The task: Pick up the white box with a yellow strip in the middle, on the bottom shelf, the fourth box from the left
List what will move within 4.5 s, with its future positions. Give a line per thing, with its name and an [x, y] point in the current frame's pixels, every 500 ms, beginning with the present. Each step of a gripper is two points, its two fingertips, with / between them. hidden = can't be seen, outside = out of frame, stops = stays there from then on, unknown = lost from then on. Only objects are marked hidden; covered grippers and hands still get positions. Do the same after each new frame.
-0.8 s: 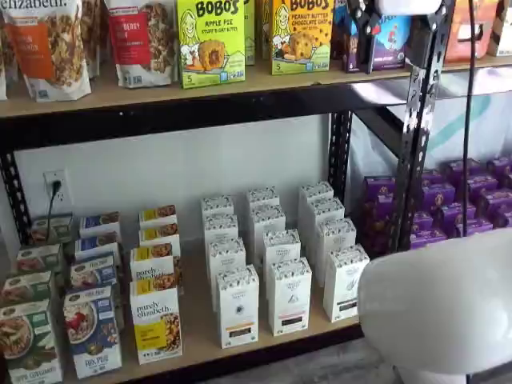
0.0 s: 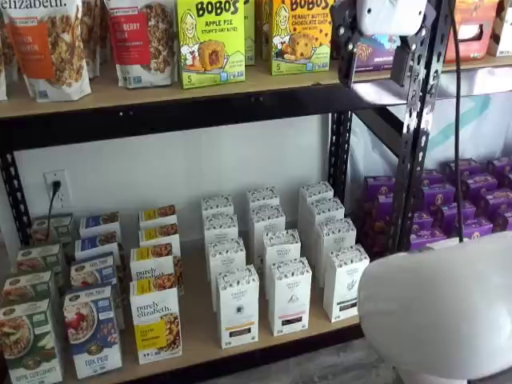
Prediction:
gripper: [348, 78]/[396, 78] [333, 114]/[379, 109] [312, 141]/[354, 135] [286, 168]/[326, 163] [268, 189]/[307, 184] [262, 203]/[298, 197] [256, 235]/[291, 229] [252, 257]/[285, 251] [244, 268]/[276, 262] [239, 276]/[271, 271]

